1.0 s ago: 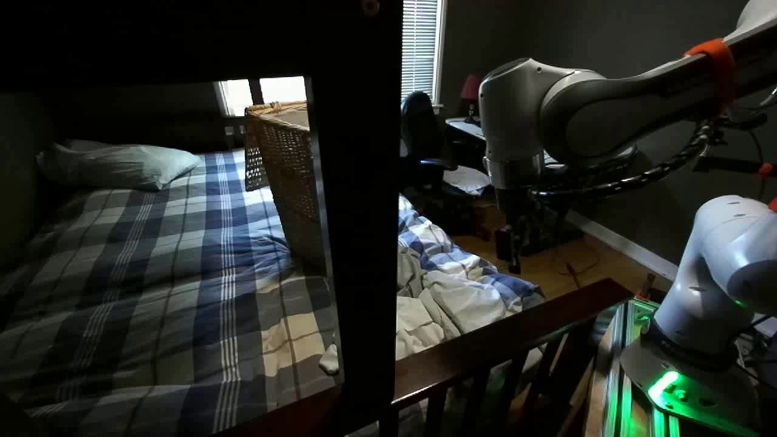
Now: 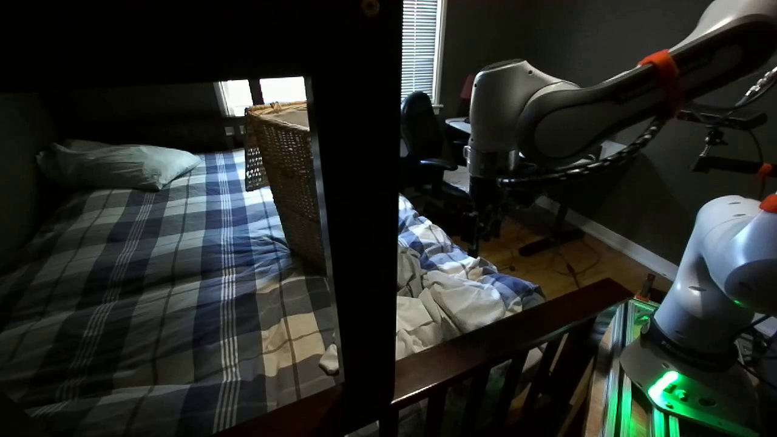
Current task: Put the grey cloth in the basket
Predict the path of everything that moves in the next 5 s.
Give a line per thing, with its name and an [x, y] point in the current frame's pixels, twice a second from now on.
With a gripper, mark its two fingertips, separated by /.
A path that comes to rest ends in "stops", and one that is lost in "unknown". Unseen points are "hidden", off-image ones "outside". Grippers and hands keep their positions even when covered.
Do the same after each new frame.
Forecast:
grey cloth: [396, 279] [396, 279] [396, 279] [396, 279] [396, 279] [396, 278] [396, 266] hidden hidden hidden [385, 146]
black robot gripper: [472, 257]/[483, 242] [444, 272]/[459, 256] [417, 286]/[435, 271] [398, 300]/[416, 286] [401, 298]/[411, 292] [403, 290]/[408, 286] [396, 232]/[401, 228] [378, 161]/[382, 159] [377, 138]/[382, 135] [377, 114]/[382, 111] [378, 86]/[383, 84]

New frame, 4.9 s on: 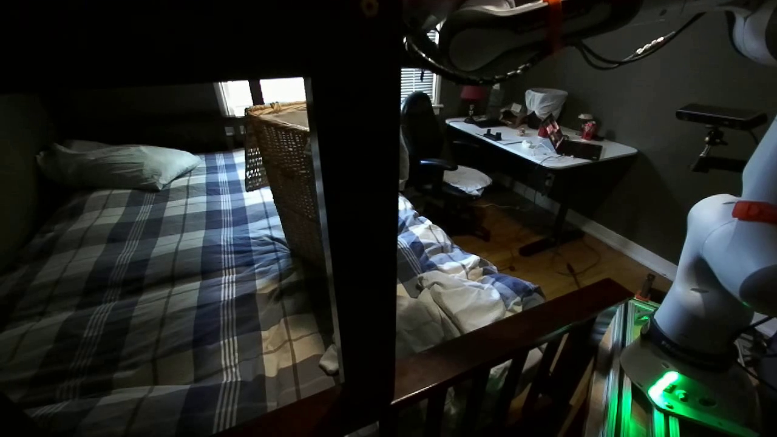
grey cloth: [382, 153] [395, 104] [393, 83] hidden hidden hidden hidden hidden hidden hidden hidden
black robot gripper: [376, 93]/[381, 91] [386, 48]/[391, 45] [378, 45]/[383, 42] [360, 74]/[364, 71] [349, 89]/[354, 87] [347, 104]/[352, 101] [343, 127]/[354, 123] [337, 146]/[358, 138] [339, 102]/[360, 94] [354, 45]/[374, 38] [368, 16]/[388, 8]

